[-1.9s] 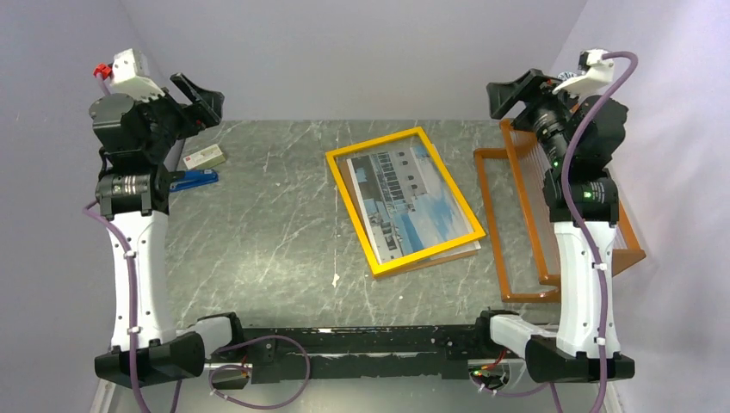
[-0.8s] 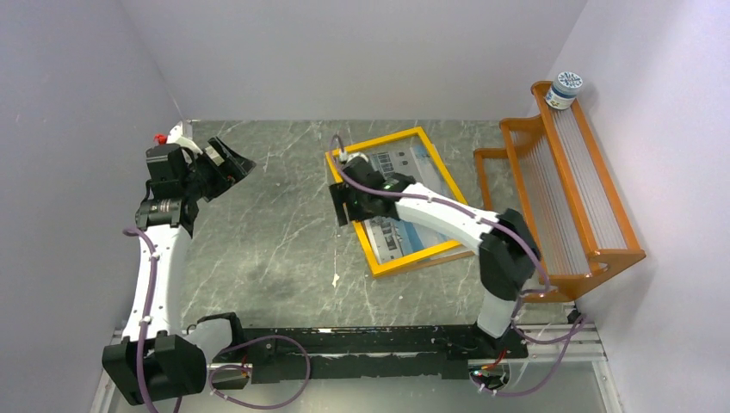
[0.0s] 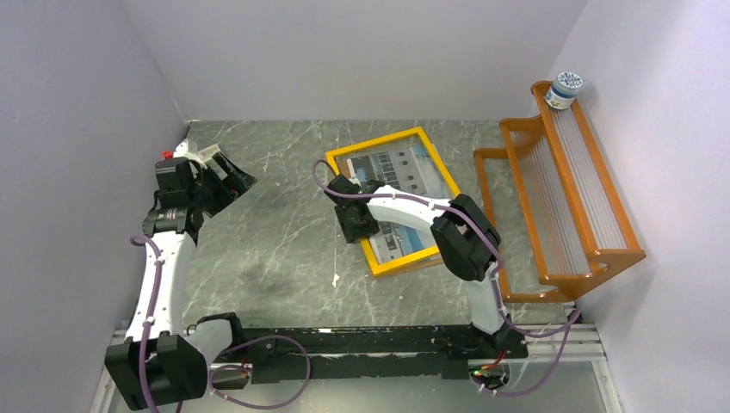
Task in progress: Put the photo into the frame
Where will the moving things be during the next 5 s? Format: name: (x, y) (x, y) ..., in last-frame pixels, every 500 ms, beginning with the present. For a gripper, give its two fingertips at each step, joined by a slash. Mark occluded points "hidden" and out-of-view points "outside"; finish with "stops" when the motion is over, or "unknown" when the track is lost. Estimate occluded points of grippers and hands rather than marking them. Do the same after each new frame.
yellow wooden picture frame: (401, 197) (401, 197) (395, 196) (388, 194) (389, 193) (382, 186) (377, 181) (373, 174) (354, 167) (317, 170) (313, 177)
robot's left gripper: (231, 197)/(254, 178) (273, 205)/(291, 190) (315, 203)/(329, 188) (335, 195)/(341, 186) (339, 186)/(341, 182) (336, 167)/(339, 162) (335, 162)/(338, 158) (327, 149)/(340, 127) (283, 112)/(293, 90) (230, 143)/(248, 120) (229, 204)/(249, 181)
robot's right gripper: (354, 240)/(367, 236) (359, 238)/(366, 236) (354, 231)/(361, 229) (352, 234)/(359, 232) (349, 229)/(369, 221) (348, 213)/(365, 204) (352, 202)/(360, 196) (354, 183)/(361, 178) (356, 151)/(363, 147) (320, 149)/(328, 146) (339, 162)/(345, 164)

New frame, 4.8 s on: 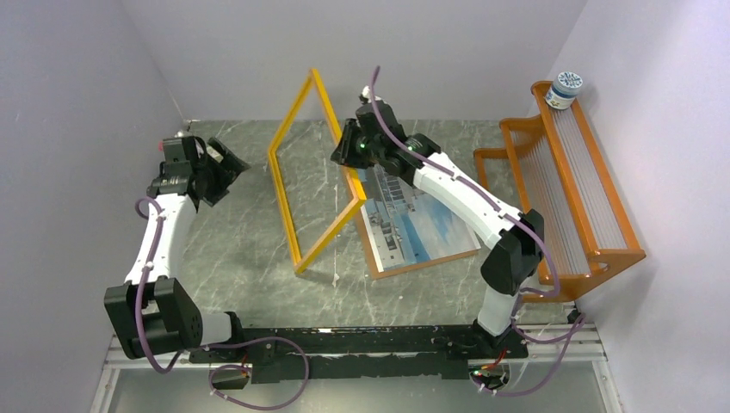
yellow wooden picture frame: (311, 173) (317, 184) (313, 194) (297, 196) (290, 200) stops
robot's left gripper: (228, 190)/(247, 166) (243, 219)/(264, 199) (253, 215)/(272, 197) (236, 221)/(257, 201) (222, 231)/(243, 211) (213, 230)/(236, 210) (261, 198)/(285, 182) (350, 204)/(375, 199) (371, 216)/(394, 215) (366, 211)/(390, 211) (361, 211)/(386, 212)
robot's right gripper: (333, 157)/(340, 159) (355, 177)/(359, 180) (352, 208)/(363, 213) (330, 211)/(347, 217) (328, 218)/(351, 223) (360, 192)/(390, 194) (427, 199)/(457, 206) (445, 206)/(473, 216) (446, 203)/(473, 211) (443, 202)/(469, 211) (441, 200)/(466, 211)

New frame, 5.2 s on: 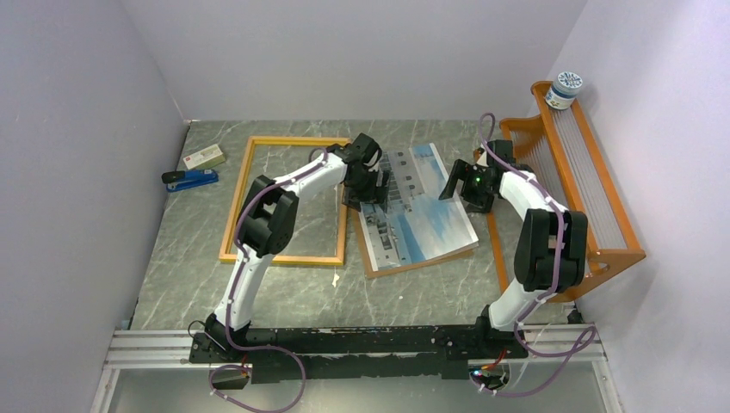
photo of building and sky: (411, 205) (408, 214) (406, 221) stops
clear plastic sheet: (411, 205) (408, 214) (406, 221) stops
robot's left gripper: (359, 211)/(384, 211) (357, 210)/(382, 211) (358, 211)/(381, 212) (358, 211)/(381, 212) (355, 214)/(378, 215) (348, 227)/(368, 227) (348, 228)/(364, 228) stops
robot's right gripper: (440, 198)/(464, 209) (443, 211)/(462, 221) (433, 243)/(457, 256) (439, 266)/(461, 280) (436, 275)/(456, 292) (429, 278)/(445, 295) (426, 275)/(442, 293) (428, 273)/(443, 290) (427, 265)/(446, 285) (430, 270)/(444, 286) (431, 249)/(440, 261)

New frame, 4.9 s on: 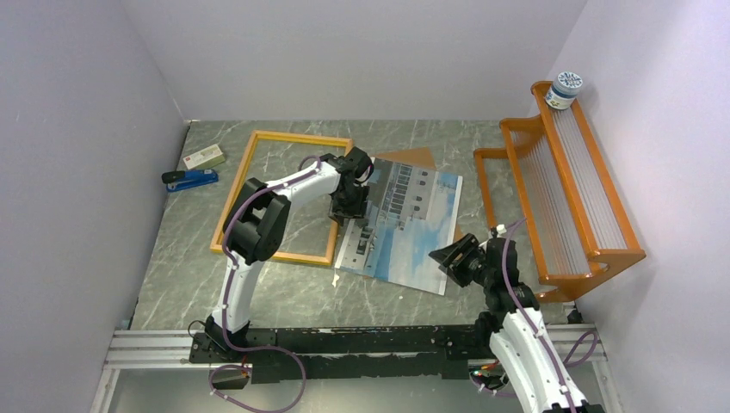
clear plastic sheet: (403, 225) (403, 225) (403, 225) (403, 225) (403, 225) (403, 225) (403, 225) (403, 223) (403, 213) (400, 192) (369, 160)
robot's left gripper: (344, 226)/(361, 227) (344, 226)/(361, 227) (345, 223)/(361, 226) (329, 224)/(356, 233) (378, 243)/(386, 246) (375, 264)/(383, 268) (378, 274)/(382, 277) (379, 284)/(385, 288) (367, 228)/(381, 236) (288, 171)/(314, 167) (221, 186)/(247, 175)
robot's right gripper: (431, 253)/(440, 265) (431, 256)/(434, 259) (434, 257)/(434, 257) (435, 258)/(436, 259) (436, 259)/(436, 260) (436, 259)/(436, 260) (435, 259)/(435, 259) (435, 258)/(435, 258) (444, 222)/(444, 222) (449, 168)/(449, 168) (414, 133)/(414, 133)

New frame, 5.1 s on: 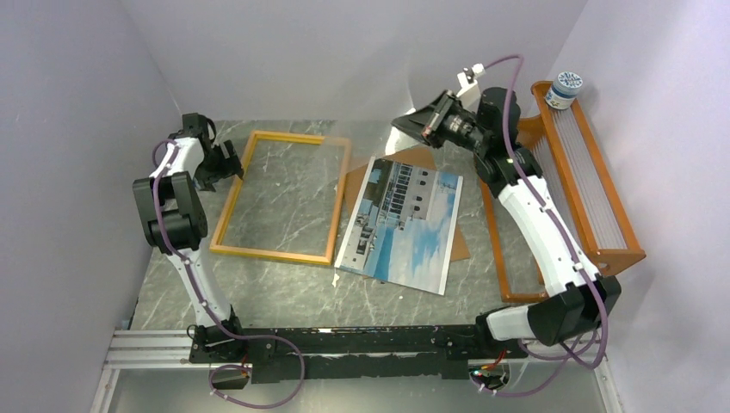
yellow wooden picture frame: (285, 197) (296, 199) (303, 201) stops
photo of building and sky: (403, 225) (413, 223) (422, 222) stops
clear plastic sheet: (356, 149) (322, 128) (308, 133) (300, 144) (300, 150) (298, 149) (298, 146) (295, 131) (295, 124) (300, 130) (301, 151)
robot's left gripper: (216, 190)/(242, 178) (240, 201)/(256, 191) (227, 210)/(249, 194) (241, 182)/(250, 155) (259, 164)/(258, 140) (266, 177)/(262, 151) (259, 141)/(257, 137) (253, 118)/(253, 118) (251, 109)/(251, 109) (254, 114)/(254, 114) (243, 150)/(245, 126)
robot's right gripper: (395, 121)/(395, 121) (373, 111)/(373, 111) (356, 121)/(356, 121) (344, 128)/(344, 128) (343, 132)/(343, 133) (343, 131)/(343, 132) (348, 139)/(348, 139) (363, 126)/(369, 140) (357, 116)/(361, 131) (350, 115)/(349, 122) (343, 135)/(343, 135)

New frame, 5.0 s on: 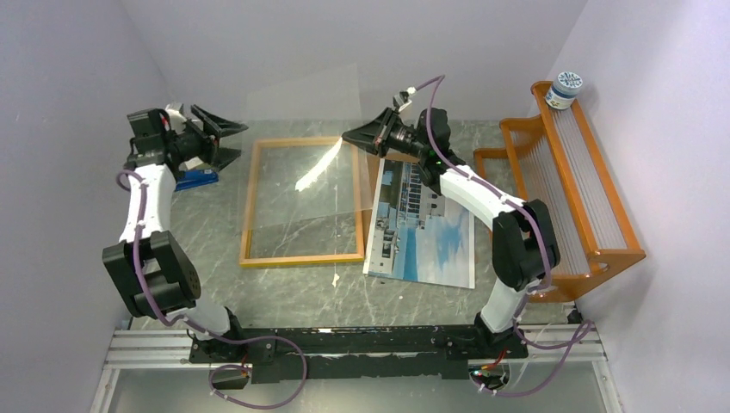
clear plastic sheet: (301, 152) (274, 167) (276, 187) (295, 199) (302, 200) stops
robot's left gripper: (241, 151)/(245, 127) (198, 205)/(212, 179) (205, 213)/(219, 188) (223, 217)/(234, 195) (237, 219)/(249, 199) (242, 218)/(252, 201) (244, 217)/(253, 201) (245, 217)/(255, 200) (243, 218)/(257, 198) (231, 221)/(249, 201) (234, 224)/(251, 205)
robot's right gripper: (343, 135)/(343, 135) (296, 155)/(296, 155) (308, 176)/(308, 176) (328, 193)/(328, 193) (336, 192)/(336, 192) (335, 190)/(335, 190) (334, 186)/(334, 186) (327, 185)/(335, 191) (323, 188)/(342, 198) (332, 190)/(355, 199) (343, 196)/(365, 201)

